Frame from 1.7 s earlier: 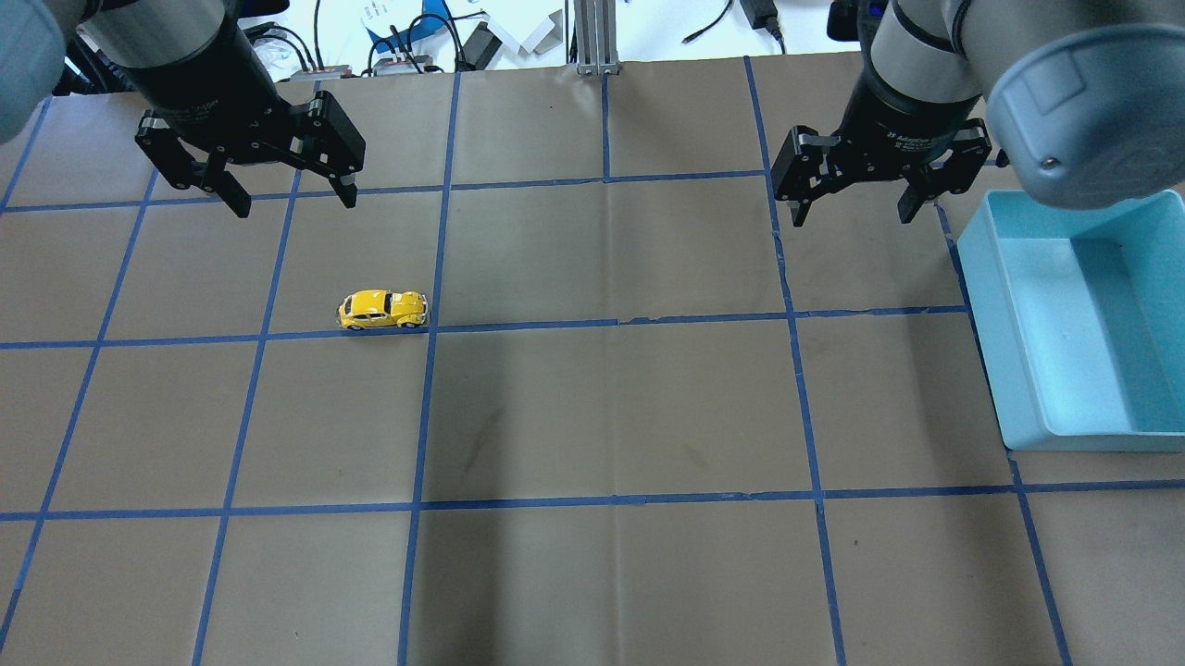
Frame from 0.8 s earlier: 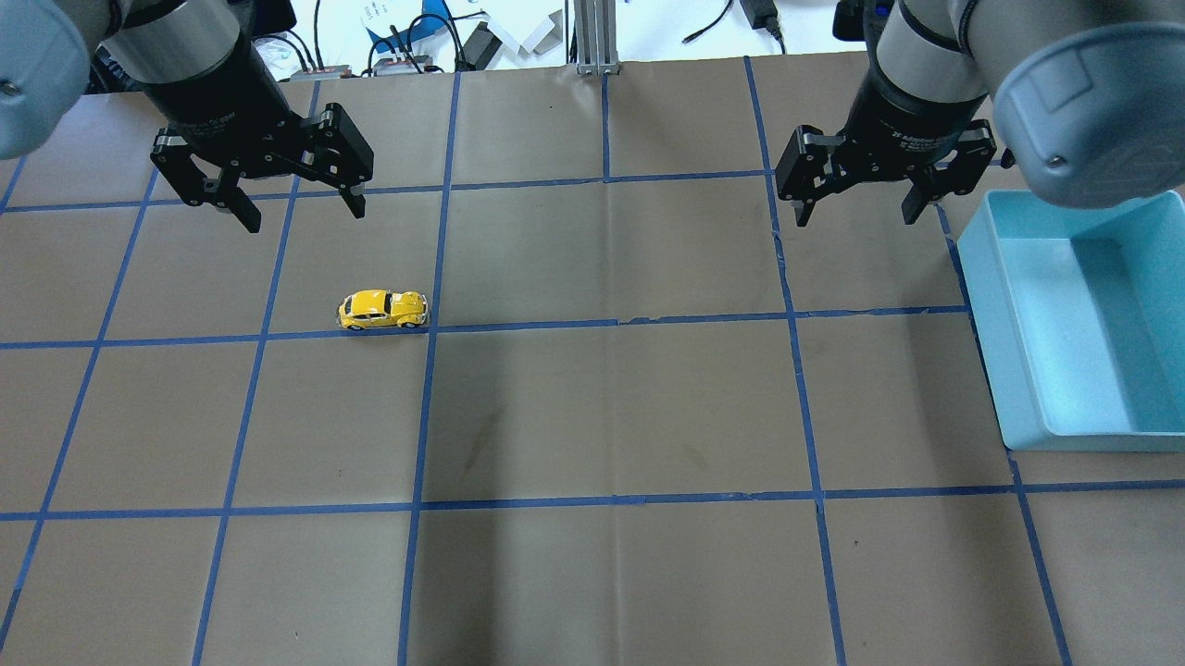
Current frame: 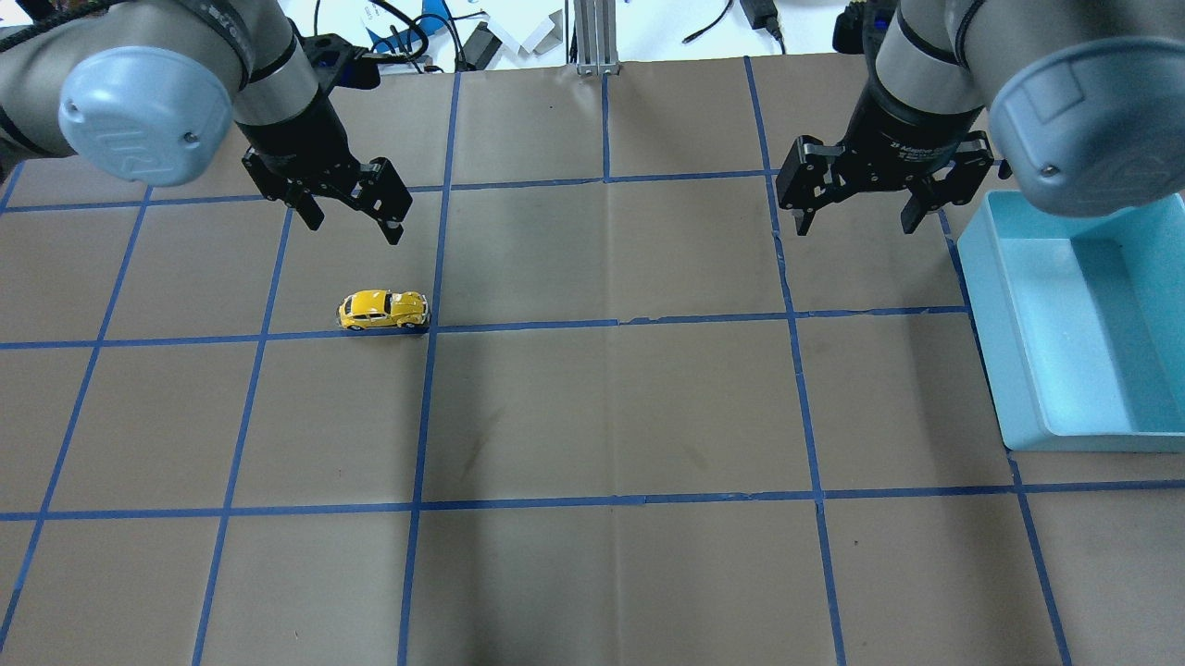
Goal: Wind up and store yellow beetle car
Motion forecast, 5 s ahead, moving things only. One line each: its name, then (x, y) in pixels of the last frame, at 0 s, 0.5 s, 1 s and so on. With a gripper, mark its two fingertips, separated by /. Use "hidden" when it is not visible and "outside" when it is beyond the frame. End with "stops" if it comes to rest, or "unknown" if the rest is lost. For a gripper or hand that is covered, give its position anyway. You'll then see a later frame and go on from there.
robot's left gripper: (317, 224)/(391, 233) (356, 236)/(405, 269) (363, 256)/(391, 303) (374, 266)/(375, 322) (365, 277)/(355, 332) (367, 276)/(357, 328) (374, 275)/(367, 326) (377, 280)/(371, 326) (377, 285)/(374, 313) (388, 281)/(386, 306) (385, 281)/(385, 306)

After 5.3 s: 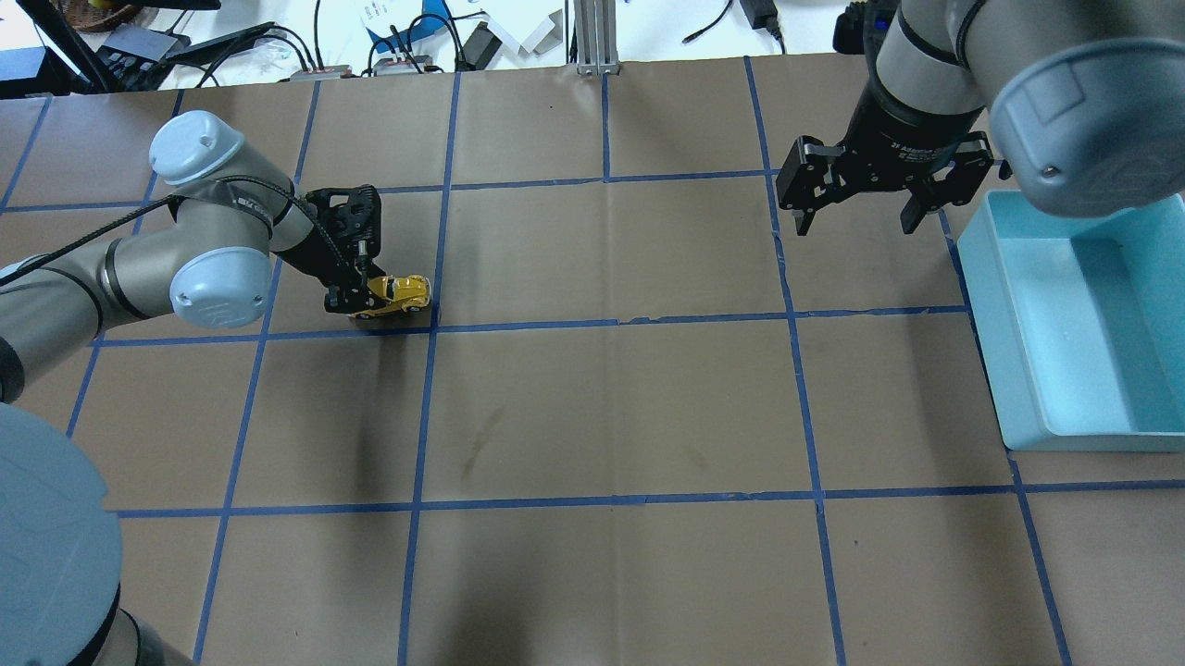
yellow beetle toy car: (389, 296) (381, 299) (373, 302) (365, 303) (358, 303) (351, 303) (344, 303) (338, 303) (332, 304) (321, 308) (312, 311)
robot's left gripper: (373, 280)/(374, 304) (369, 282)/(370, 307) (368, 284)/(369, 308) (353, 285)/(354, 309) (345, 285)/(347, 309) (338, 285)/(340, 309) (335, 285)/(336, 310) (332, 285)/(333, 309) (321, 286)/(322, 310) (310, 289)/(311, 314) (300, 293)/(300, 318)

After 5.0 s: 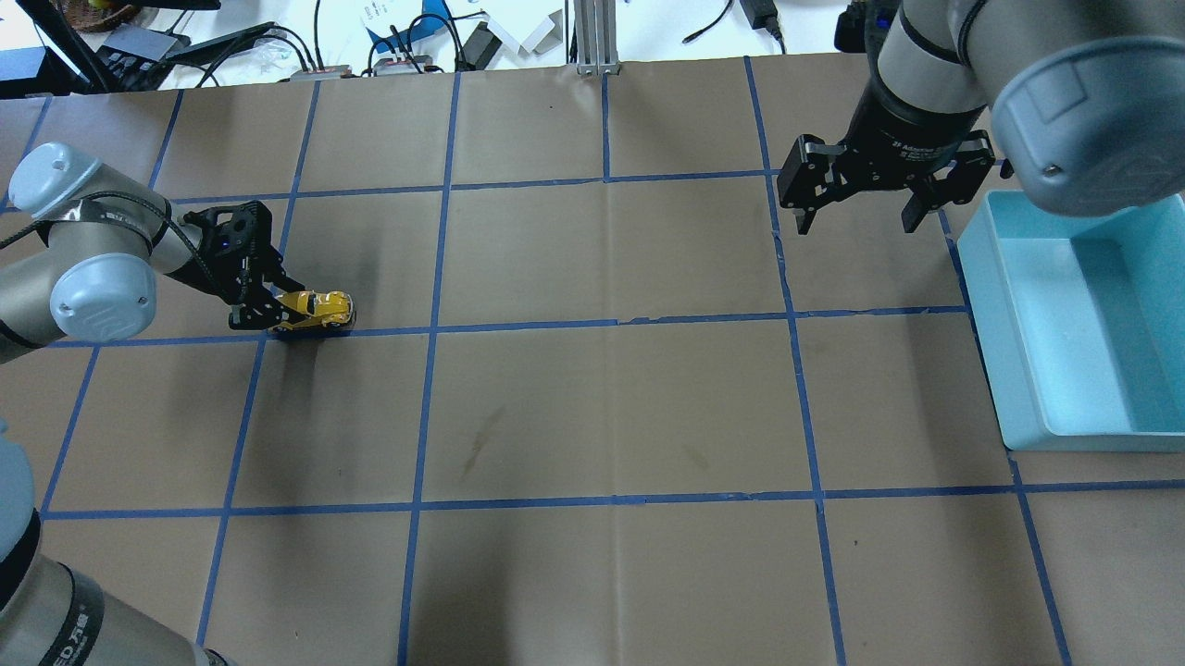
yellow beetle toy car: (311, 311) (298, 314) (296, 314) (294, 314) (290, 315) (280, 317) (271, 318) (268, 319) (264, 320) stops
robot's left gripper: (300, 293)/(299, 318) (286, 297)/(286, 321) (285, 297)/(283, 322) (283, 297)/(282, 322) (277, 298)/(276, 323) (270, 300)/(269, 325) (260, 302)/(260, 327) (257, 302)/(257, 327) (253, 304)/(252, 329) stops

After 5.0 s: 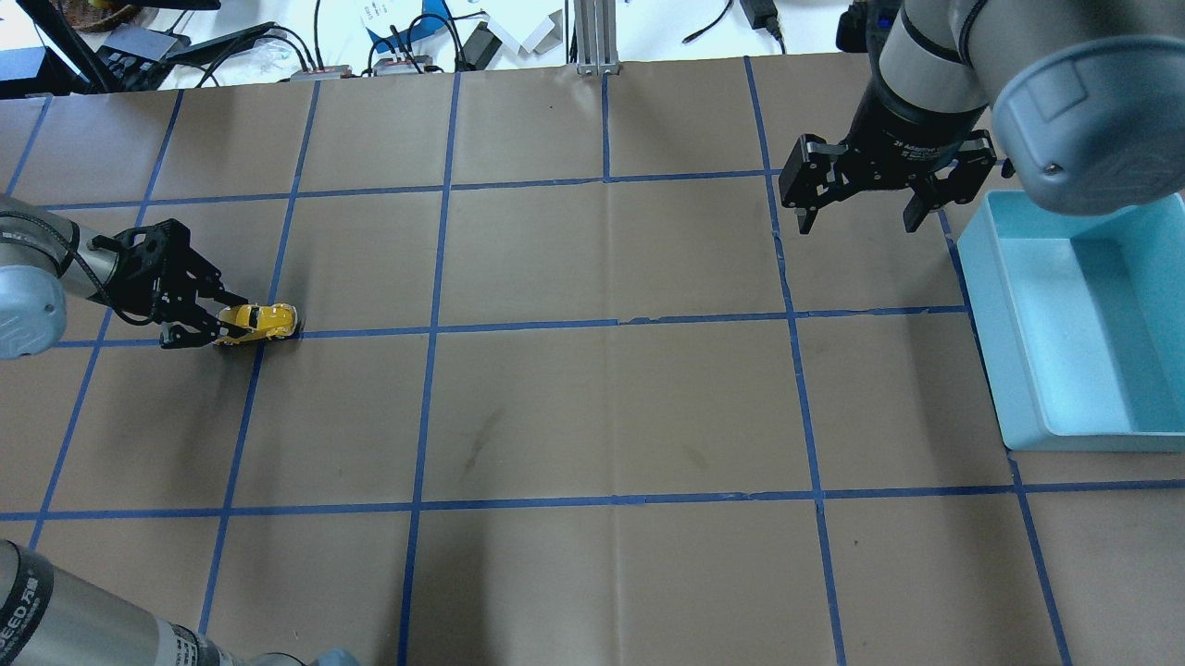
yellow beetle toy car: (255, 324) (246, 327) (235, 331) (225, 334) (216, 337) (209, 342) (201, 346) (194, 349) (188, 352) stops
robot's left gripper: (244, 306)/(243, 332) (235, 308)/(234, 334) (227, 311)/(226, 337) (215, 315)/(214, 341) (204, 320)/(203, 346) (198, 324)/(197, 350) (187, 329)/(186, 355) (179, 333)/(177, 359) (169, 336)/(168, 363) (163, 338)/(162, 365) (159, 340)/(158, 368)

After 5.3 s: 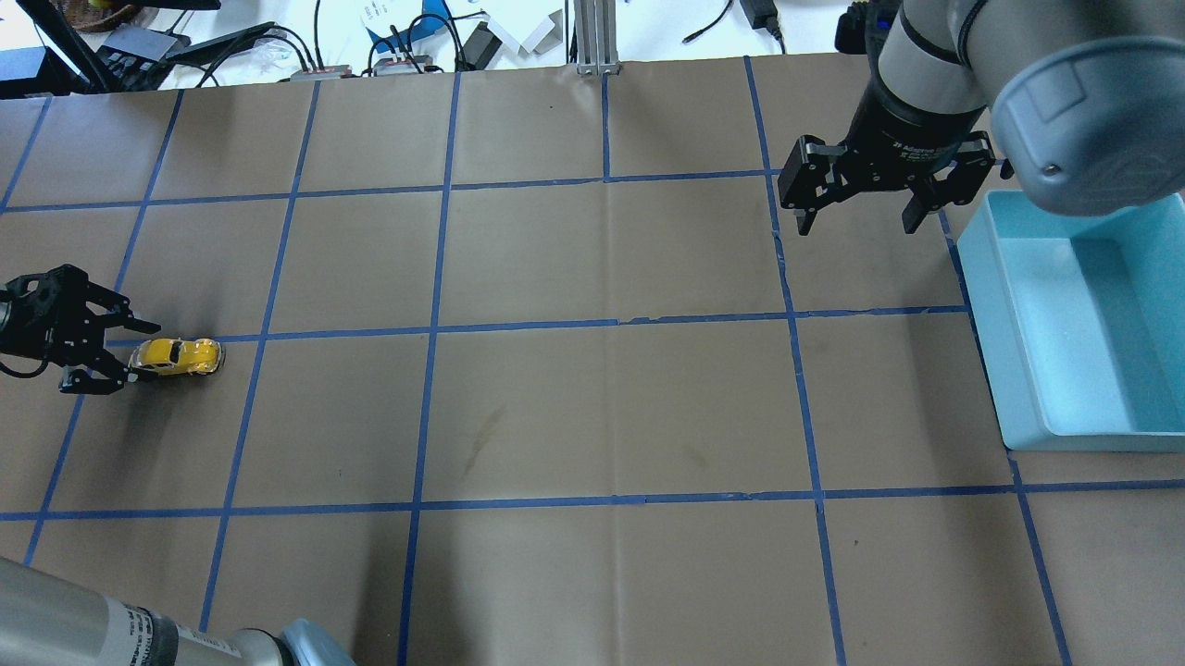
yellow beetle toy car: (178, 357) (251, 351) (325, 346) (417, 338) (511, 331) (564, 324) (577, 323) (589, 321) (600, 320) stops
robot's left gripper: (150, 324)/(147, 379) (145, 318)/(143, 376) (143, 315)/(142, 374) (142, 315)/(141, 374) (142, 315)/(141, 373) (142, 314)/(141, 373) (140, 305)/(140, 363) (173, 266)/(178, 323) (235, 243)/(258, 296) (244, 232)/(287, 279) (210, 223)/(276, 254)
robot's right gripper: (806, 226)/(903, 224) (806, 226)/(903, 224) (806, 226)/(903, 224) (806, 226)/(903, 224) (806, 226)/(903, 224) (806, 226)/(903, 224) (806, 225)/(903, 224) (804, 220)/(901, 218) (738, 221)/(827, 206) (644, 272)/(716, 235) (607, 312)/(651, 258)

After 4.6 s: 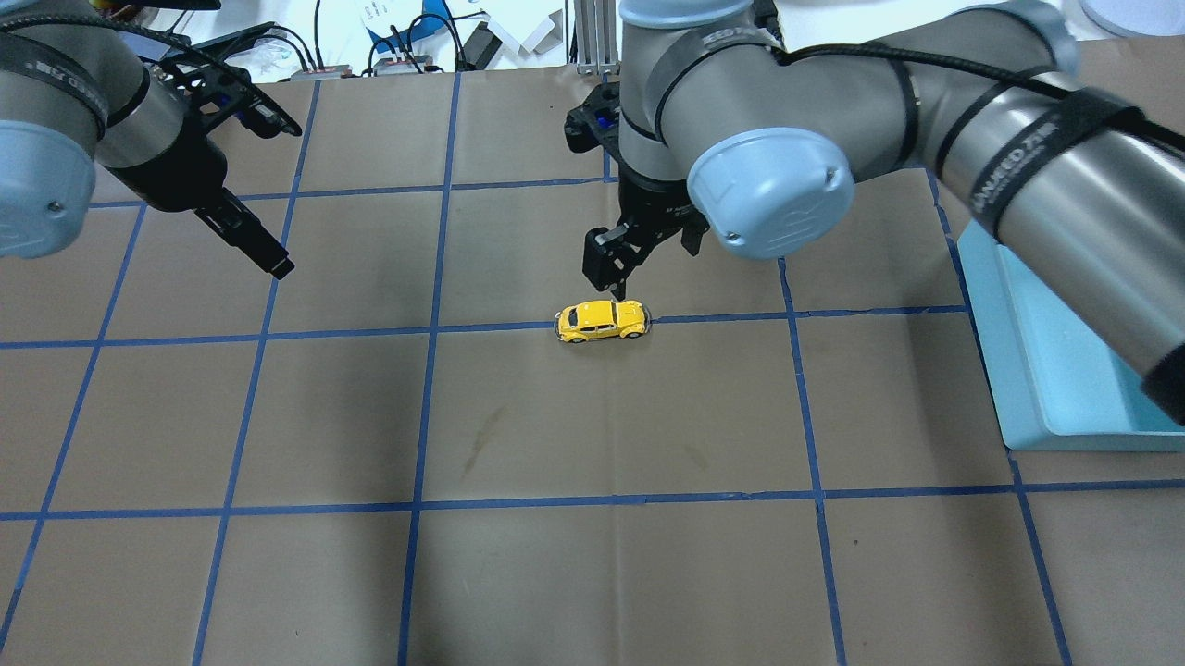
yellow beetle toy car: (602, 320) (602, 320) (602, 320) (602, 320) (602, 320) (602, 324) (649, 286) (762, 243) (892, 252) (1022, 262) (1091, 266)
robot's left gripper: (238, 228)/(285, 272) (200, 225)/(272, 251) (196, 251)/(286, 252) (229, 264)/(324, 259) (251, 271)/(345, 260) (248, 273)/(343, 261) (241, 271)/(337, 260) stops
robot's right gripper: (624, 290)/(691, 250) (608, 312)/(644, 256) (619, 312)/(619, 251) (625, 331)/(613, 275) (619, 337)/(607, 290) (611, 335)/(604, 306) (640, 307)/(634, 276) (782, 234)/(784, 201) (975, 204)/(992, 175) (1059, 238)/(1088, 219) (1087, 291)/(1123, 283)

